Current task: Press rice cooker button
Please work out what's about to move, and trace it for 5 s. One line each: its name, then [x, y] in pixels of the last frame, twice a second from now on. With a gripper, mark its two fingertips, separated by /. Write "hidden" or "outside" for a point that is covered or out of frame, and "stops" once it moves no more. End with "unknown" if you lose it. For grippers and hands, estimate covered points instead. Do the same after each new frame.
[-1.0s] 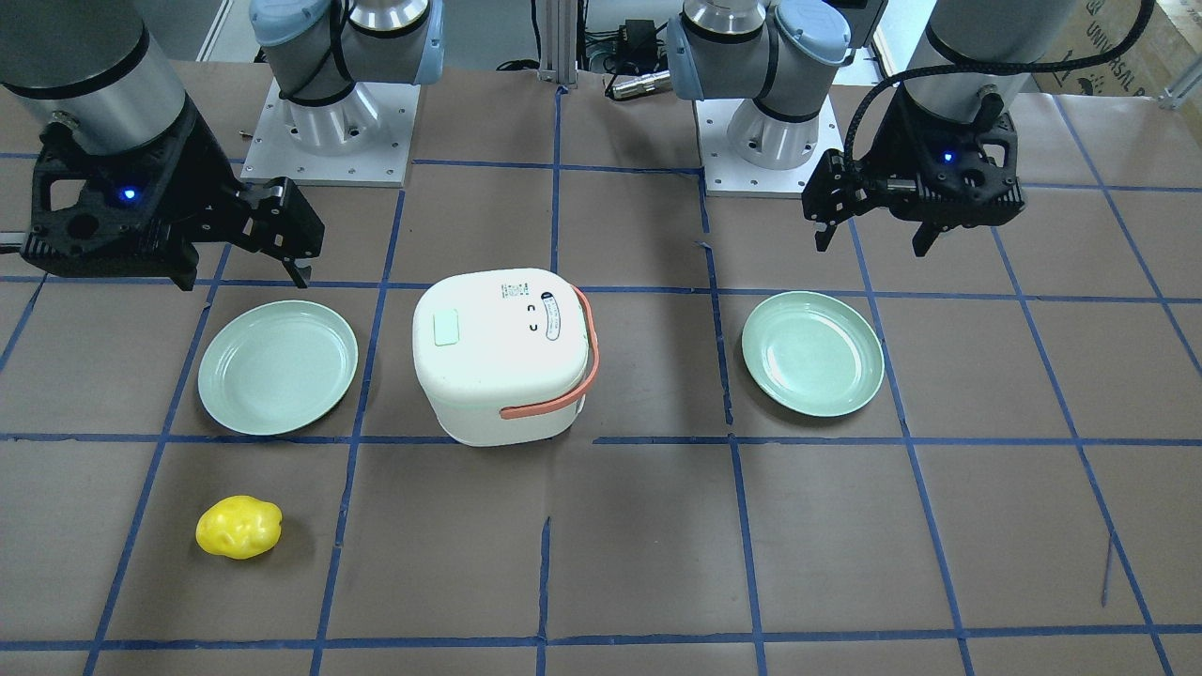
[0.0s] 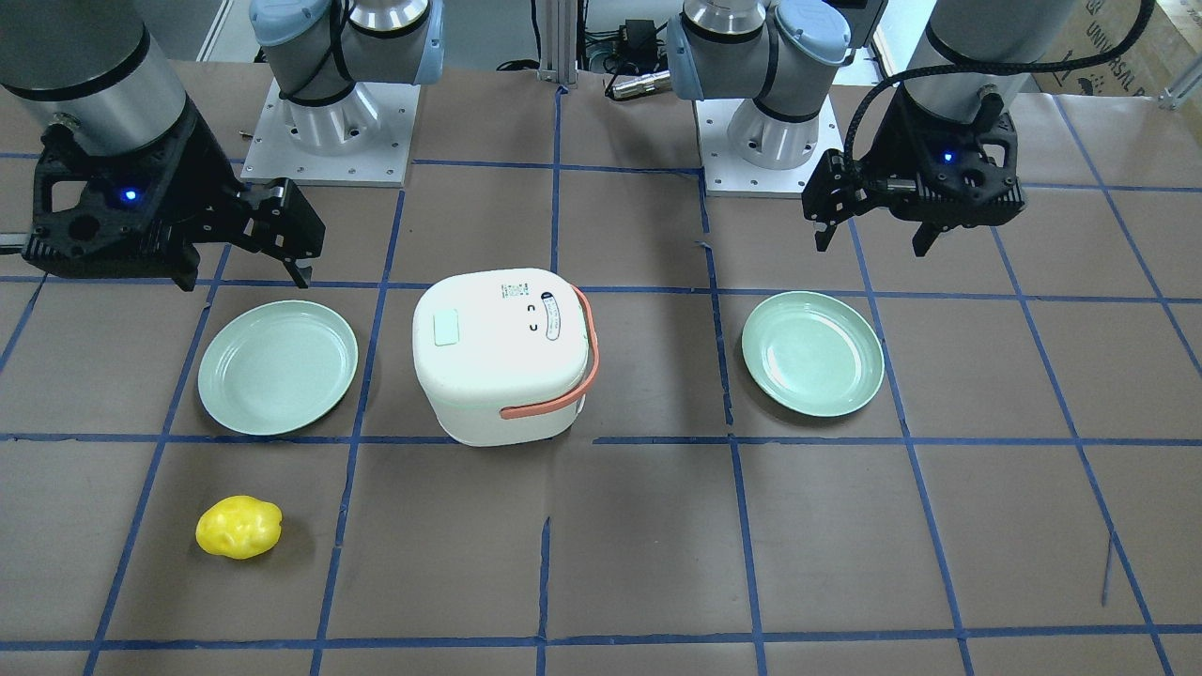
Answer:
robot's right gripper: [302, 281]/[197, 281] [305, 274]/[205, 273] [297, 276]/[287, 276] [367, 312]/[367, 312] [412, 328]/[412, 328] [424, 338]/[424, 338] [427, 341]/[427, 341] [441, 339]/[441, 339] stops

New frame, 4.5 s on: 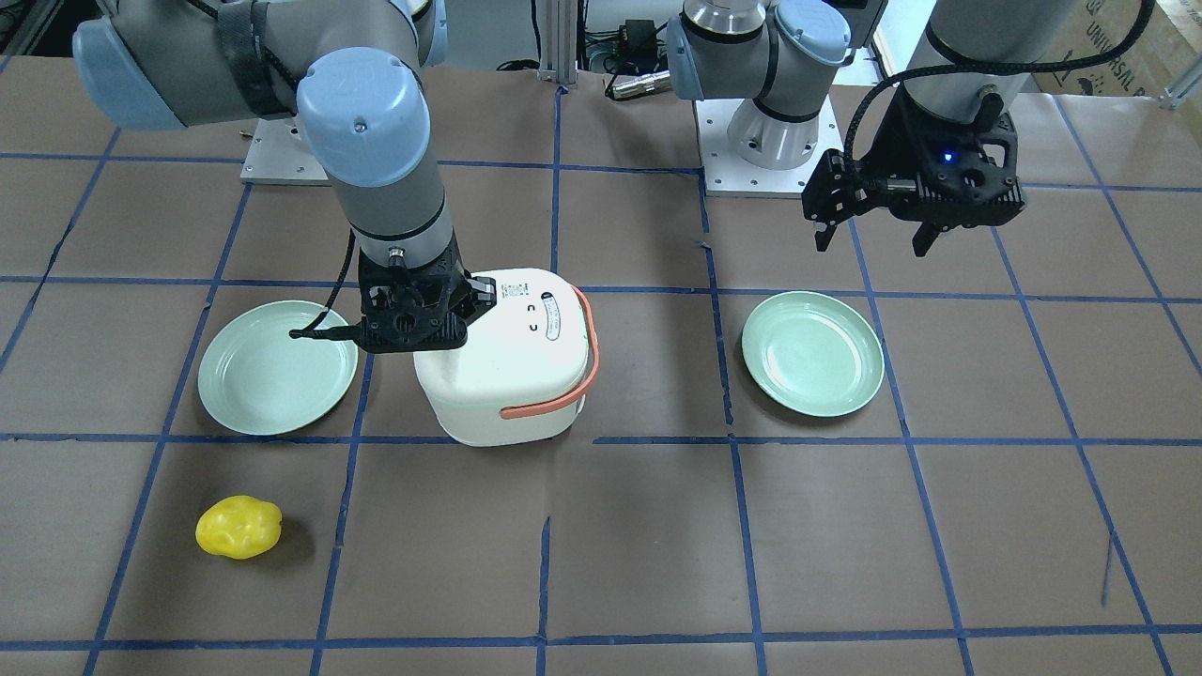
robot's right gripper: [441, 339]/[441, 339] [441, 337]/[441, 337] [439, 339]/[439, 339] [420, 338]/[381, 337] [319, 309]/[220, 302] [298, 282]/[199, 273] [307, 292]/[208, 282] stops

